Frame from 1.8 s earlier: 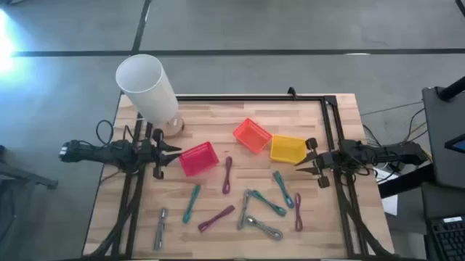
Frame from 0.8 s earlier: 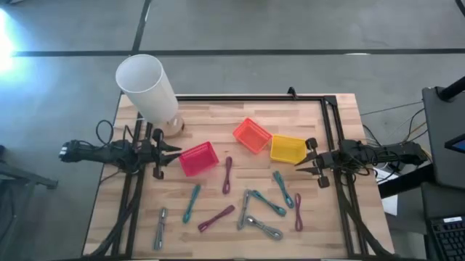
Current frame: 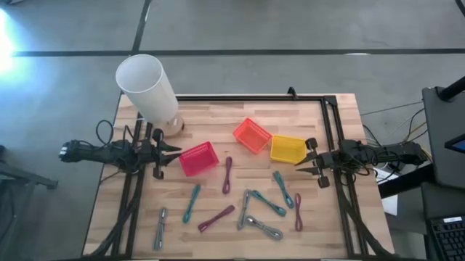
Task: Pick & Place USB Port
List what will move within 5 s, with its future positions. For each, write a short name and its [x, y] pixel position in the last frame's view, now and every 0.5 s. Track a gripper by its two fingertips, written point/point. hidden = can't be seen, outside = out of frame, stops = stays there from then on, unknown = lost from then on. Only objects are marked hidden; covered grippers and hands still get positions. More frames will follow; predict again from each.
robot's right gripper: [296, 170]/[295, 167] [296, 170]/[294, 166] [296, 170]/[295, 167] [296, 170]/[295, 167] [296, 170]/[295, 167] [296, 170]/[295, 167] [296, 170]/[295, 167] [296, 170]/[295, 167] [296, 170]/[295, 167] [301, 165]/[300, 161] [301, 154]/[300, 149]

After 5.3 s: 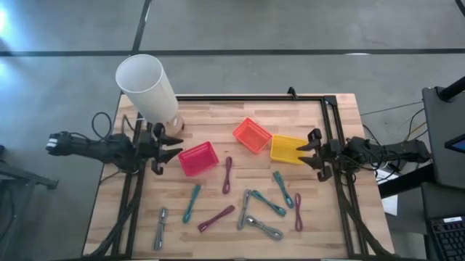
gray coiled USB cable: [161, 228] [161, 228] [161, 228] [161, 228] [161, 228] [161, 228] hidden hidden hidden [196, 156] [201, 152]
robot's left gripper: [187, 142]/[187, 150] [202, 145]/[203, 154] [205, 164]/[206, 172] [191, 202]/[195, 208] [164, 224]/[171, 227] [161, 223]/[168, 227] [163, 220]/[164, 221] [175, 210]/[176, 210] [198, 166]/[198, 166] [198, 148]/[198, 148] [204, 146]/[204, 146]
robot's right gripper: [298, 157]/[296, 149] [290, 157]/[289, 148] [274, 156]/[274, 146] [260, 144]/[261, 134] [248, 143]/[249, 133] [241, 144]/[242, 134] [242, 143]/[242, 133] [243, 144]/[243, 134] [245, 147]/[246, 138] [249, 149]/[250, 140] [249, 150]/[251, 141]

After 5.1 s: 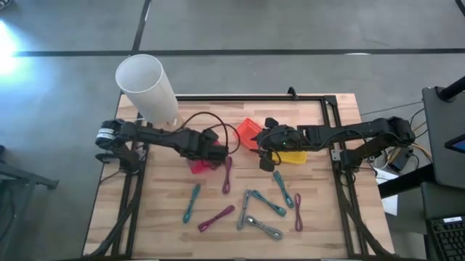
teal coiled USB cable: [191, 204] [191, 204] [191, 204] [191, 204] [191, 204] [191, 204] [194, 205] [198, 206] [201, 206] stops
robot's left gripper: [205, 147]/[206, 148] [207, 151]/[207, 151] [208, 150]/[210, 152] [213, 149]/[215, 152] [202, 185]/[204, 188] [196, 201]/[198, 203] [196, 201]/[198, 203] [199, 201]/[201, 203] [201, 201]/[204, 203] [206, 199]/[209, 203] [206, 197]/[210, 203]

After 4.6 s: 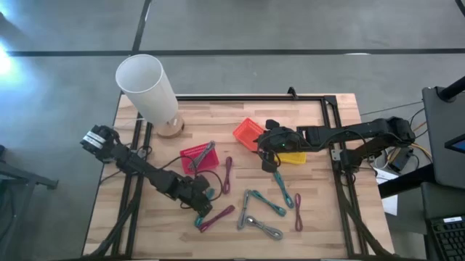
teal coiled USB cable: [204, 207] [204, 207] [213, 201] [224, 187] [243, 147] [252, 137] [251, 131] stops
robot's left gripper: [207, 199]/[211, 204] [206, 196]/[210, 202] [210, 199]/[210, 199] [231, 182]/[231, 182] [253, 140]/[253, 140] [263, 133]/[263, 133] [259, 129]/[259, 129] [254, 130]/[254, 131] [254, 126]/[255, 130] [247, 142]/[248, 146] [240, 167]/[240, 171]
robot's right gripper: [252, 152]/[253, 143] [252, 152]/[253, 143] [252, 152]/[253, 143] [261, 149]/[262, 140] [275, 146]/[276, 138] stops

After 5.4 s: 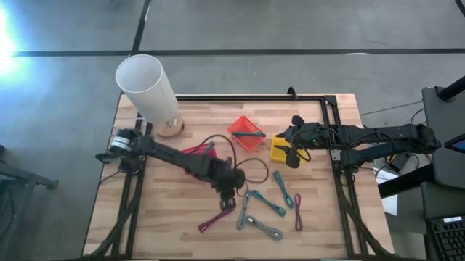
purple coiled USB cable: [217, 218] [217, 218] [218, 214] [219, 210] [220, 207] [229, 167] [236, 156] [240, 151] [245, 148] [250, 145] [272, 141]
robot's left gripper: [234, 191]/[234, 195] [222, 208]/[224, 212] [223, 212]/[224, 215] [221, 213]/[222, 216] [228, 205]/[228, 205] [231, 162]/[231, 162] [237, 154]/[237, 154] [239, 147]/[239, 148] [241, 145]/[242, 146] [241, 144]/[242, 148] [236, 139]/[238, 144]
robot's right gripper: [274, 146]/[276, 138] [274, 146]/[276, 138] [274, 146]/[276, 138] [274, 146]/[275, 138] [270, 143]/[271, 134] [259, 156]/[257, 147] [245, 156]/[243, 147] [245, 156]/[243, 146] [244, 151]/[244, 148] [245, 150]/[245, 150] [274, 140]/[274, 140]

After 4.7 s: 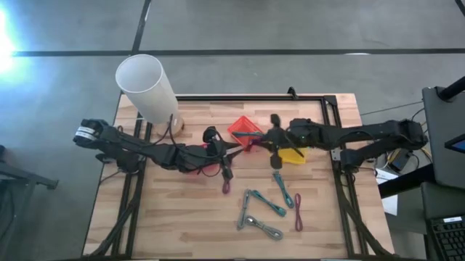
purple coiled USB cable: [252, 144] [286, 138] hidden [297, 146] [295, 148] [293, 149] [292, 150] [292, 150] hidden hidden hidden
robot's left gripper: [240, 143]/[242, 147] [235, 138]/[237, 143] [232, 133]/[235, 138] [229, 135]/[232, 140] [228, 137]/[230, 142] [228, 137]/[230, 142] [229, 140]/[231, 145] [225, 158]/[226, 163] [228, 174]/[226, 179] [231, 179]/[226, 188] [232, 179]/[228, 186]
robot's right gripper: [253, 143]/[253, 142] [284, 139]/[284, 139] [285, 144]/[285, 144] [288, 147]/[288, 147] [286, 150]/[286, 149] [284, 152]/[283, 148] [279, 153]/[279, 148] [261, 165]/[259, 159] [263, 166]/[261, 160] stops

